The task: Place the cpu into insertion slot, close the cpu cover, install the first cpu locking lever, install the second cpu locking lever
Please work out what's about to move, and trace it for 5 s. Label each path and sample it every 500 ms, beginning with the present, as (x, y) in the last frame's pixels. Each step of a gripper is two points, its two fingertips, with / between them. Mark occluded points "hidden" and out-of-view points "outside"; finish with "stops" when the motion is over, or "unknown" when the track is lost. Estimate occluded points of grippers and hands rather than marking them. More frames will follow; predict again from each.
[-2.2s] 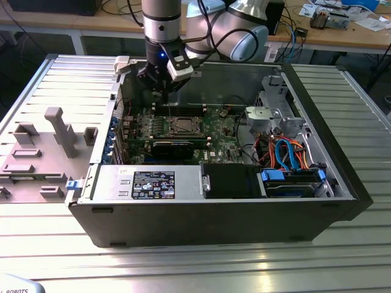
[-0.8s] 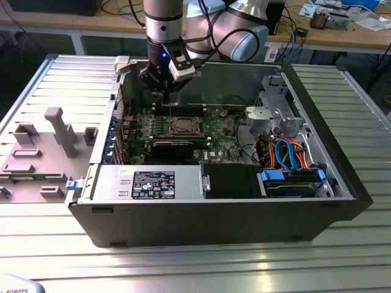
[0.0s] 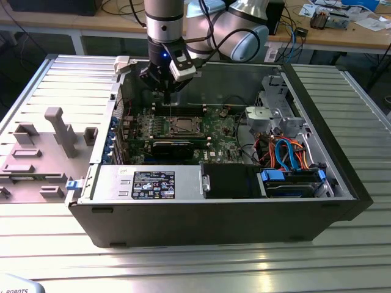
first metal CPU locking lever: (170, 109) (174, 110) (181, 110) stops

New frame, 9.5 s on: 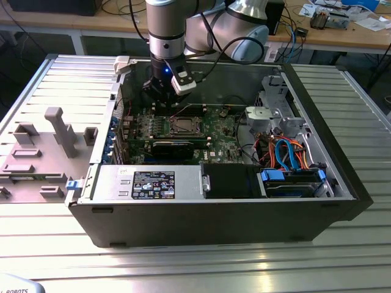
first metal CPU locking lever: (181, 110) (181, 110) (181, 110) (181, 110) (181, 110) (182, 112) (183, 116) stops
gripper: (169, 114)/(169, 114) (169, 114)/(169, 114) (169, 114)/(169, 114) (169, 114)/(169, 114) (170, 114)/(170, 114) (172, 114)/(172, 114) (180, 116)/(180, 116) (183, 116)/(183, 116) (184, 117)/(184, 117) stops

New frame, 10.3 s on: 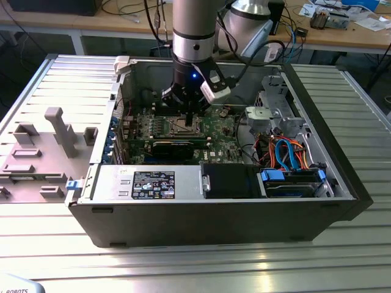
gripper: (189, 124)/(189, 124) (188, 125)/(188, 125) (183, 127)/(183, 127) (178, 129)/(177, 129) (175, 132)/(175, 132) (172, 135)/(172, 135) (171, 137)/(171, 137) (171, 137)/(171, 137) (171, 136)/(170, 136) stops

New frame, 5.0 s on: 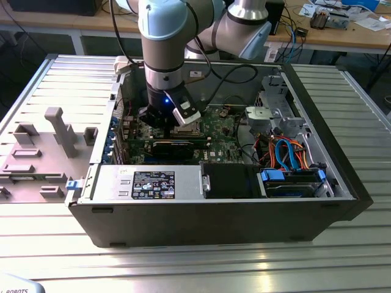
gripper: (168, 136)/(168, 136) (168, 135)/(167, 135) (168, 135)/(167, 135) (167, 135)/(167, 135) (168, 134)/(168, 134) (173, 135)/(173, 135) (177, 134)/(176, 134) (180, 133)/(180, 133) (182, 130)/(182, 130) (183, 127)/(182, 127) (183, 120)/(183, 120)

